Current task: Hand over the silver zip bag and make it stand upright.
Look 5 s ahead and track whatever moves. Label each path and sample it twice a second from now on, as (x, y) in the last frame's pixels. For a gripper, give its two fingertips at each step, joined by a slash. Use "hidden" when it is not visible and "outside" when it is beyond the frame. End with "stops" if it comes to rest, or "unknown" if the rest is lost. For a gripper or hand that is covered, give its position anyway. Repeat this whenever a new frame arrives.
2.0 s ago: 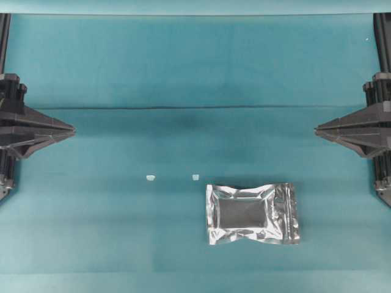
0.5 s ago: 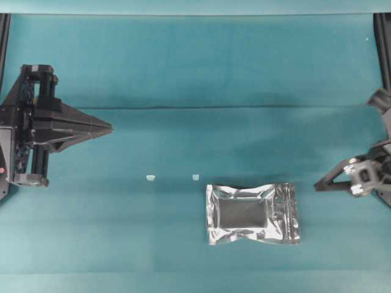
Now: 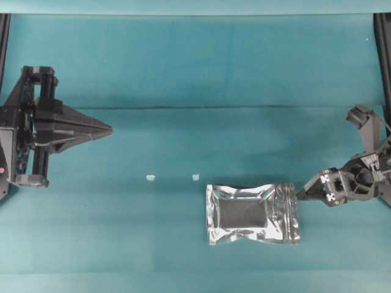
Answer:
silver zip bag: (252, 214) (252, 214) (252, 214) (253, 213) (254, 212) (261, 206) (280, 196) (268, 200) (246, 183) (233, 178) (220, 173)
robot's left gripper: (112, 128)/(112, 128) (112, 127)/(112, 127) (112, 127)/(112, 127) (112, 126)/(112, 126) (112, 126)/(112, 126) (112, 123)/(112, 123) (112, 122)/(112, 122) (113, 124)/(113, 124) (106, 124)/(106, 124) (100, 124)/(100, 124) (99, 126)/(99, 126)
robot's right gripper: (297, 195)/(314, 191) (290, 205)/(308, 202) (275, 209)/(293, 206) (269, 212)/(286, 208) (278, 211)/(279, 211) (282, 200)/(284, 199) (297, 190)/(298, 188) (285, 192)/(286, 190) (260, 173)/(261, 170) (236, 161)/(236, 157) (215, 159)/(215, 156)

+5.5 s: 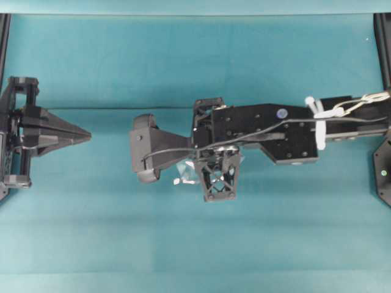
silver zip bag: (207, 168) (206, 166) (206, 164) (206, 164) (205, 163) stops
robot's left gripper: (92, 135)/(92, 135) (97, 137)/(97, 139) (107, 124)/(106, 163) (135, 135)/(137, 169) (163, 145)/(165, 177) (187, 147)/(190, 179) (200, 149)/(203, 179) (207, 151)/(211, 178) (207, 161)/(208, 172) stops
robot's right gripper: (208, 158)/(208, 155) (203, 158)/(203, 154) (203, 155)/(202, 152) (203, 155)/(202, 152) (203, 154)/(202, 151) (204, 154)/(204, 151) (203, 154)/(203, 151) (203, 154)/(203, 151) (202, 153)/(202, 150) (202, 155)/(201, 150) (208, 180)/(204, 137)

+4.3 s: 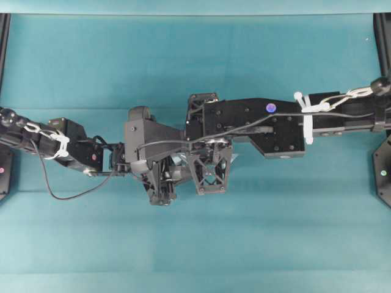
robot's right gripper: (202, 153)/(201, 150) (207, 174)/(204, 141) (208, 178)/(205, 135) (227, 156)/(231, 110) (250, 161)/(258, 114) (256, 166)/(263, 119) (276, 163)/(281, 118) (279, 163)/(284, 119) stops

